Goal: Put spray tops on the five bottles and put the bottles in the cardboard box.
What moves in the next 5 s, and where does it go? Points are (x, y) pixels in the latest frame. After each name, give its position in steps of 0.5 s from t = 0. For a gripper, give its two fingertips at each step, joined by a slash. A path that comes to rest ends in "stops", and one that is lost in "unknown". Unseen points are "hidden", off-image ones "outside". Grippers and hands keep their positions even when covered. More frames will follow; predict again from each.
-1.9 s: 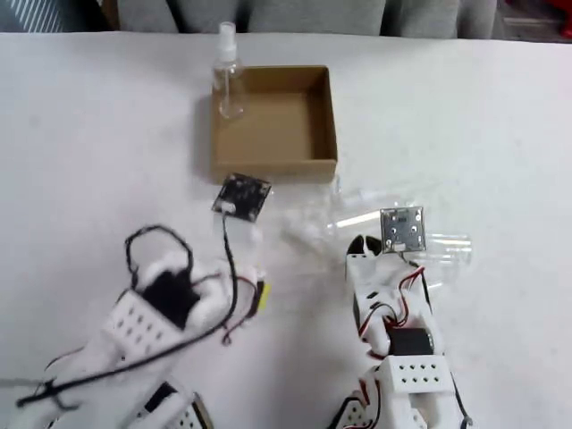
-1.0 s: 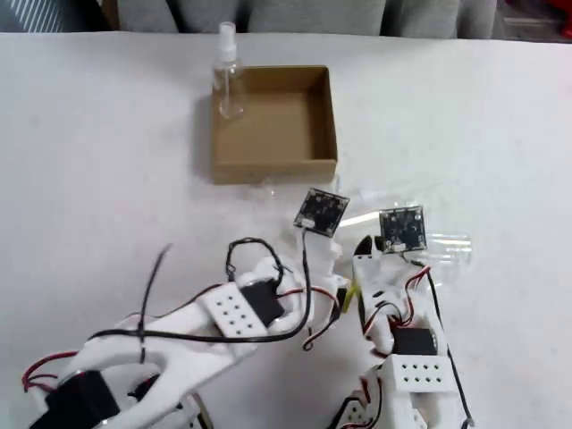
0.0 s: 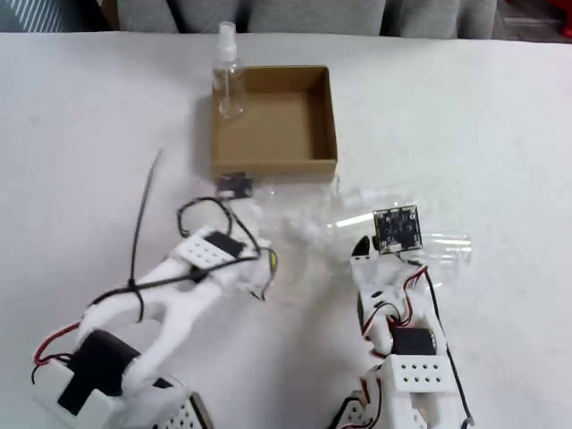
clear plastic bottle: (282, 270) (256, 248) (247, 269) (242, 279) (244, 285) (231, 313) (177, 329) (177, 331) (177, 333) (171, 334) hidden
left gripper: (256, 262)/(273, 259) (217, 232)/(234, 223) (224, 226)/(247, 219) (211, 239)/(251, 224) (200, 270)/(255, 250) (201, 280)/(252, 264) (206, 264)/(245, 258) (175, 247)/(224, 244) (160, 276)/(194, 305) (150, 304)/(160, 349) (162, 321)/(150, 360)

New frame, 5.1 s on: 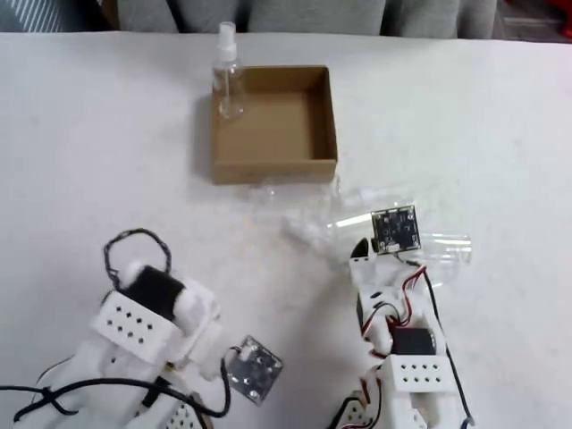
clear plastic bottle: hidden hidden hidden (156, 299) (147, 293) (147, 293) (149, 291) (152, 288) (155, 282) (158, 278) (183, 271)
left gripper: (166, 324)/(149, 362) (168, 328)/(147, 365) (168, 329)/(147, 366) (166, 297)/(159, 340) (156, 275)/(164, 315) (163, 281)/(179, 325) (170, 277)/(176, 325) (175, 271)/(178, 323) (173, 263)/(183, 312) (163, 248)/(208, 268) (173, 242)/(230, 242)

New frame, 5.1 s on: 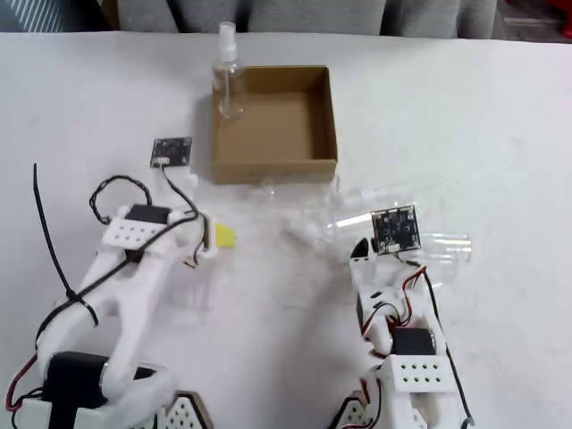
clear plastic bottle: (189, 270) (194, 271) (195, 271) (192, 268) (177, 266) (167, 237) (160, 217) (148, 219) (148, 209) (149, 216) (151, 250)
left gripper: (176, 241)/(234, 238) (178, 232)/(236, 244) (179, 240)/(237, 252) (181, 236)/(231, 241) (161, 234)/(209, 240) (147, 198)/(194, 199) (130, 175)/(179, 170) (131, 181)/(179, 181) (132, 174)/(178, 173) (129, 181)/(175, 178) (132, 214)/(176, 210)
right gripper: (366, 238)/(374, 239) (366, 238)/(374, 239) (361, 240)/(369, 240) (360, 240)/(368, 240) (360, 240)/(368, 240) (360, 241)/(368, 241) (360, 247)/(368, 247) (360, 247)/(368, 247) (361, 248)/(369, 247) (359, 255)/(367, 254) (333, 275)/(341, 272)

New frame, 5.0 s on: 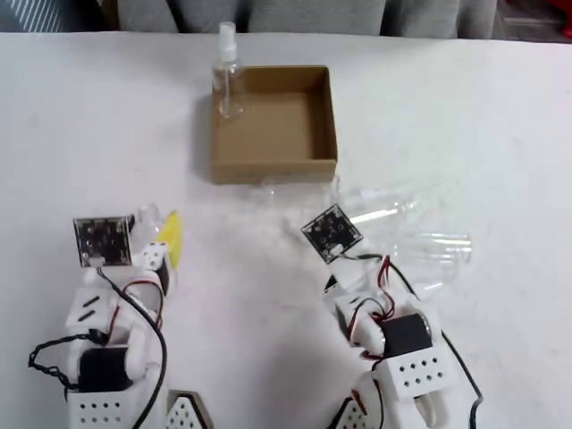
clear plastic bottle: (151, 250) (165, 250) (173, 271) (179, 281) (179, 281) (182, 278) (197, 268) (201, 268) (172, 272) (176, 272) (176, 263)
left gripper: (132, 214)/(176, 210) (134, 223)/(174, 225) (148, 211)/(183, 212) (151, 237)/(186, 238) (145, 273)/(177, 274) (145, 267)/(163, 268) (170, 243)/(190, 242) (188, 229)/(218, 226) (150, 231)/(205, 219) (141, 254)/(196, 232) (146, 257)/(200, 233)
right gripper: (333, 275)/(341, 272) (341, 279)/(349, 275) (338, 284)/(346, 280) (337, 287)/(345, 283) (337, 288)/(345, 284) (337, 290)/(345, 287) (337, 291)/(345, 287) (335, 296)/(343, 291) stops

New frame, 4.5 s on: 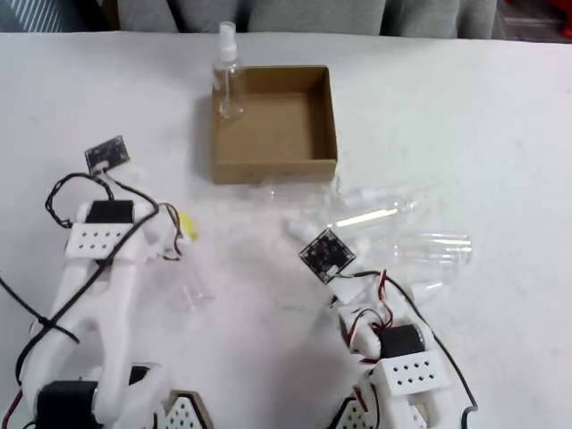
clear plastic bottle: (176, 272) (176, 263) (175, 256) (175, 255) (171, 245) (157, 212) (146, 216) (140, 220) (139, 219) (139, 219) (161, 206)
left gripper: (141, 254)/(196, 232) (146, 257)/(200, 233) (150, 259)/(203, 233) (149, 255)/(199, 228) (147, 240)/(191, 218) (136, 193)/(184, 184) (130, 198)/(180, 197) (122, 206)/(169, 203) (122, 203)/(167, 200) (122, 203)/(167, 200) (144, 190)/(190, 189)
right gripper: (334, 297)/(342, 292) (334, 297)/(342, 292) (334, 297)/(342, 292) (334, 298)/(342, 293) (336, 297)/(344, 292) (342, 293)/(351, 287) (349, 256)/(362, 245) (295, 255)/(302, 225) (295, 250)/(301, 220) (313, 231)/(323, 210) (352, 188)/(376, 171)

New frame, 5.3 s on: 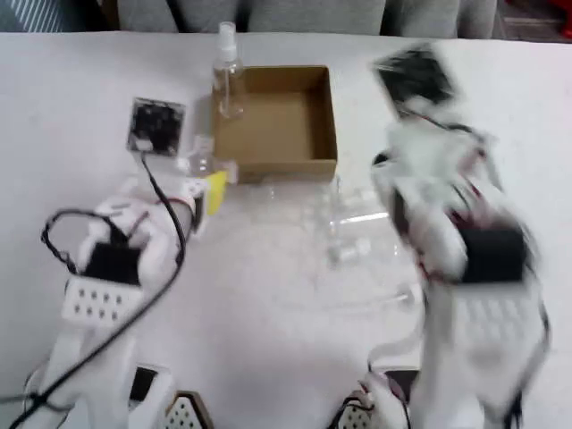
clear plastic bottle: (193, 186) (245, 167) (250, 188) (252, 199) (253, 202) (254, 204) (256, 206) (246, 202) (237, 198) (221, 185) (211, 123)
white spray top with tube: hidden (444, 76) (380, 53) (292, 61) (294, 84) (288, 95) (282, 105) (261, 126) (240, 146) (213, 157) (203, 85)
left gripper: (179, 170)/(225, 172) (222, 146)/(278, 167) (229, 169)/(280, 188) (230, 176)/(279, 198) (233, 178)/(281, 201) (233, 181)/(282, 203) (234, 183)/(282, 205) (222, 180)/(272, 198) (210, 176)/(262, 191) (192, 161)/(245, 174) (185, 97)/(236, 105)
right gripper: (379, 157)/(416, 143) (437, 44)/(488, 43) (384, 14)/(440, 18) (290, 19)/(338, 18) (282, 53)/(328, 47) (277, 66)/(322, 59) (273, 78)/(315, 71) (305, 104)/(340, 100) (338, 131)/(364, 129) (364, 179)/(384, 181) (354, 227)/(373, 229)

